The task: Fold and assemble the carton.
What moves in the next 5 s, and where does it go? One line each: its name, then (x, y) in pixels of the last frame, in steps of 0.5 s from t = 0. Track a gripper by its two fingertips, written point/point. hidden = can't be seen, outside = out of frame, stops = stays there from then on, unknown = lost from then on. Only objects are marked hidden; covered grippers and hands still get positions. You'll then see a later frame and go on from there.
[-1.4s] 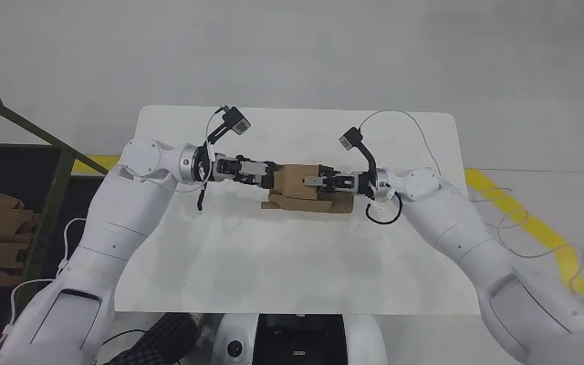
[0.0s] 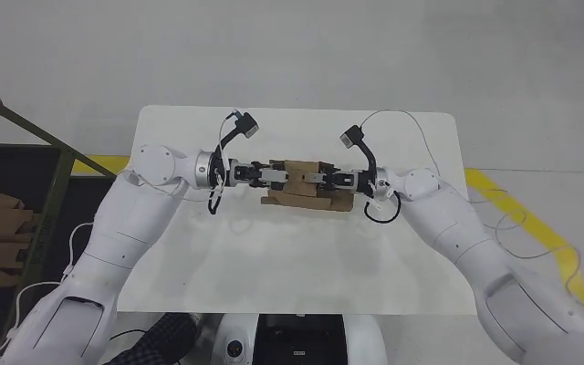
brown cardboard carton: (306, 185) (302, 189) (299, 192) (296, 195) (307, 176) (308, 170) (306, 162) (306, 158) (308, 160) (308, 162) (301, 166)
robot's left gripper: (286, 178)/(287, 177) (272, 176)/(268, 168) (272, 168)/(271, 159) (274, 166)/(274, 158) (274, 174)/(274, 167) (281, 180)/(281, 173) (284, 179)/(284, 171) (281, 175)/(281, 166) (266, 167)/(263, 155) (258, 169)/(257, 153) (267, 166)/(263, 149)
robot's right gripper: (302, 177)/(302, 177) (305, 174)/(305, 174) (295, 188)/(295, 188) (293, 189)/(293, 189) (306, 169)/(306, 169) (307, 161)/(307, 162) (305, 159)/(305, 159) (304, 158)/(304, 158) (309, 154)/(309, 154) (313, 153)/(313, 153) (303, 160)/(303, 160)

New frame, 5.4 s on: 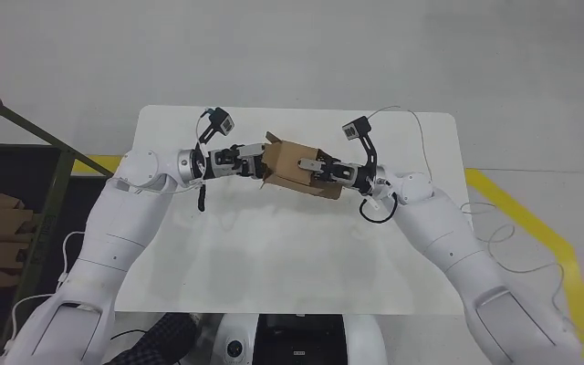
brown cardboard carton: (298, 168) (296, 170) (295, 170) (295, 170) (297, 167) (307, 157) (309, 154) (295, 163) (291, 167) (289, 170) (282, 185)
robot's left gripper: (269, 166)/(263, 147) (270, 165)/(263, 146) (271, 168)/(266, 150) (271, 164)/(265, 147) (273, 167)/(268, 150) (266, 166)/(258, 147) (276, 173)/(269, 154) (269, 160)/(259, 139) (270, 163)/(260, 143) (267, 159)/(257, 139) (245, 139)/(229, 115)
robot's right gripper: (299, 162)/(298, 162) (295, 166)/(295, 166) (296, 166)/(296, 166) (295, 167)/(295, 167) (296, 166)/(295, 166) (311, 151)/(311, 151) (312, 148)/(312, 148) (297, 160)/(297, 160) (291, 166)/(291, 166) (290, 168)/(290, 168) (285, 181)/(285, 181)

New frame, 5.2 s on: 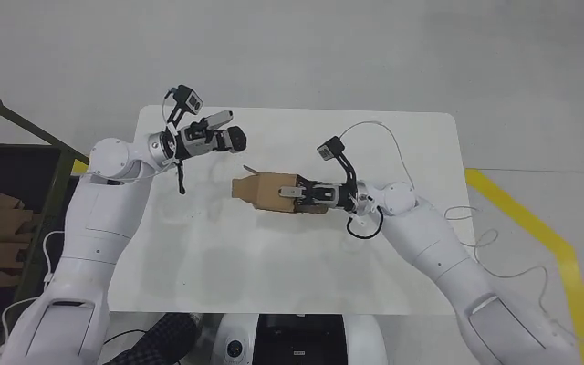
brown cardboard carton: (279, 192) (284, 182) (284, 179) (285, 176) (287, 174) (289, 172) (291, 172) (292, 172) stops
robot's left gripper: (246, 138)/(230, 113) (255, 150)/(240, 131) (262, 164)/(245, 146) (257, 157)/(246, 143) (249, 154)/(256, 155) (243, 162)/(260, 168) (240, 161)/(255, 160) (244, 167)/(259, 166) (246, 170)/(261, 169) (251, 171)/(266, 170) (257, 173)/(272, 172)
robot's right gripper: (279, 191)/(279, 191) (284, 180)/(284, 180) (285, 175)/(285, 175) (287, 173)/(287, 173) (289, 172)/(289, 172) (291, 169)/(291, 169) (292, 169)/(292, 169) (291, 169)/(291, 169) (292, 168)/(292, 168) (289, 171)/(289, 171) (288, 171)/(288, 171)

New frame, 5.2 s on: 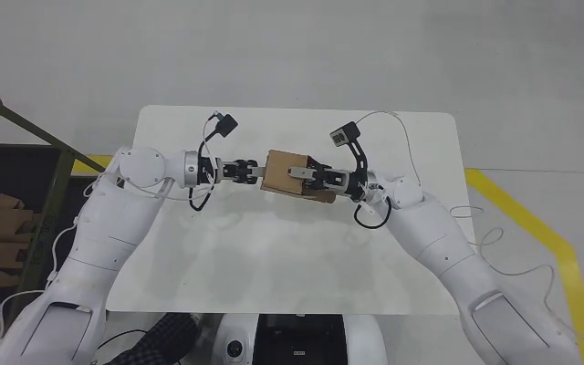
brown cardboard carton: (295, 175) (296, 173) (297, 174) (296, 175) (299, 175) (301, 177) (306, 177) (309, 177) (309, 177) (309, 179) (309, 182)
robot's left gripper: (259, 172)/(273, 173) (262, 173)/(276, 174) (251, 172)/(268, 172) (257, 174)/(275, 176) (245, 165)/(263, 164) (237, 145)/(248, 156) (238, 139)/(249, 178) (237, 136)/(249, 179) (237, 136)/(249, 179) (248, 141)/(260, 190) (264, 157)/(272, 212)
robot's right gripper: (289, 171)/(289, 171) (291, 169)/(291, 169) (293, 169)/(293, 169) (291, 171)/(290, 171) (294, 170)/(294, 170) (299, 169)/(299, 169) (305, 170)/(305, 170) (303, 169)/(303, 169) (303, 169)/(303, 169) (309, 165)/(309, 165) (305, 175)/(305, 175)

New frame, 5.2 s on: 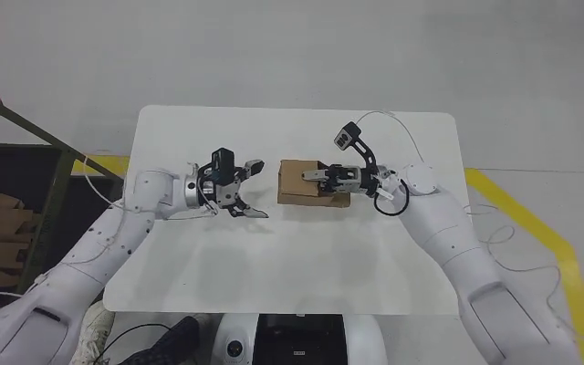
robot's left gripper: (264, 163)/(267, 219) (266, 160)/(267, 215) (272, 159)/(275, 214) (280, 163)/(282, 218) (281, 164)/(283, 214) (282, 166)/(283, 210) (282, 167)/(284, 211) (284, 169)/(285, 210) (283, 167)/(285, 209) (279, 161)/(279, 216) (285, 163)/(284, 220)
robot's right gripper: (302, 176)/(302, 176) (295, 178)/(295, 179) (295, 177)/(295, 177) (292, 178)/(292, 178) (290, 178)/(290, 179) (289, 178)/(289, 178) (292, 174)/(289, 179) (295, 171)/(291, 177) (299, 171)/(292, 178) (294, 172)/(290, 178) (289, 174)/(285, 179)

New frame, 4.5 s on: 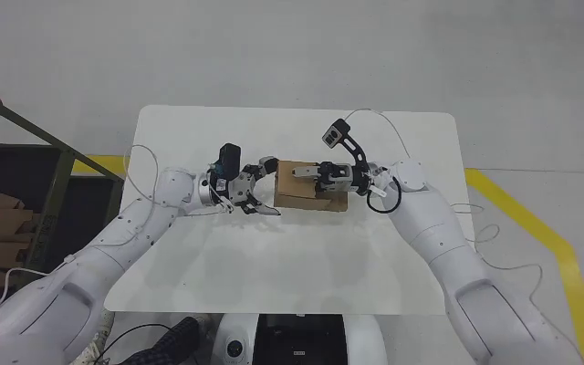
robot's left gripper: (279, 161)/(279, 216) (285, 163)/(284, 220) (290, 172)/(290, 207) (288, 172)/(289, 209) (284, 169)/(285, 205) (284, 166)/(285, 211) (287, 166)/(287, 218) (291, 176)/(292, 202) (290, 176)/(290, 204) (289, 177)/(289, 206) (292, 183)/(291, 212)
robot's right gripper: (294, 172)/(290, 178) (289, 174)/(285, 179) (286, 175)/(283, 180) (291, 168)/(287, 174) (301, 167)/(296, 173) (295, 172)/(291, 177) (285, 173)/(283, 178) (286, 170)/(283, 175) (303, 160)/(298, 167) (313, 165)/(313, 165) (298, 177)/(298, 178)

